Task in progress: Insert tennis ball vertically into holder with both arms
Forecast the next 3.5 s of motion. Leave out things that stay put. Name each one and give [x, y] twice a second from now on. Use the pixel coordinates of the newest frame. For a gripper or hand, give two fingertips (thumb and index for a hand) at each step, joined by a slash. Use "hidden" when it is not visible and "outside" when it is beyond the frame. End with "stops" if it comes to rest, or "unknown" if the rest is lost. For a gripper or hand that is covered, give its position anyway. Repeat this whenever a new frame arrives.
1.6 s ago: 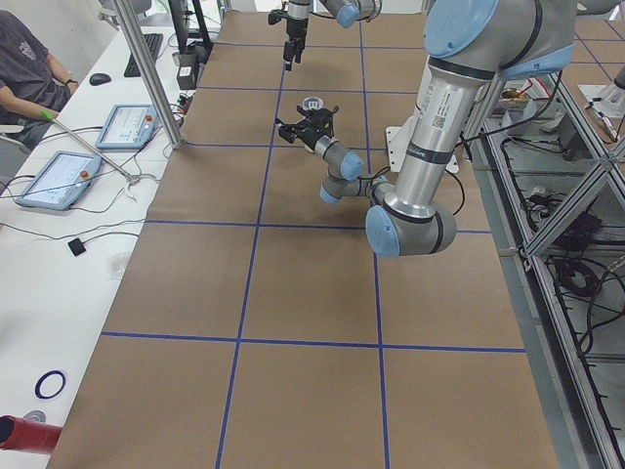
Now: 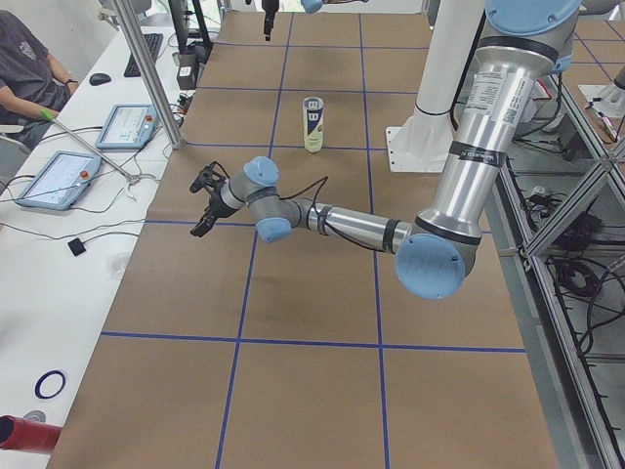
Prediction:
hand on the left: [53, 113]/[53, 119] [53, 113]/[53, 119] [46, 106]/[47, 112] [39, 97]/[39, 104] [34, 93]/[35, 100] [38, 99]/[39, 107] [41, 105]/[44, 114] [44, 109]/[47, 120]
robot's left gripper: [195, 235]/[209, 214] [233, 260]/[241, 234] [251, 273]/[257, 245] [261, 295]/[262, 264] [267, 290]/[268, 260] [269, 288]/[270, 257] [268, 283]/[270, 253] [267, 276]/[269, 245]
robot's right gripper: [269, 40]/[272, 28] [276, 32]/[277, 22] [284, 23]/[284, 15] [288, 22]/[288, 14] stops

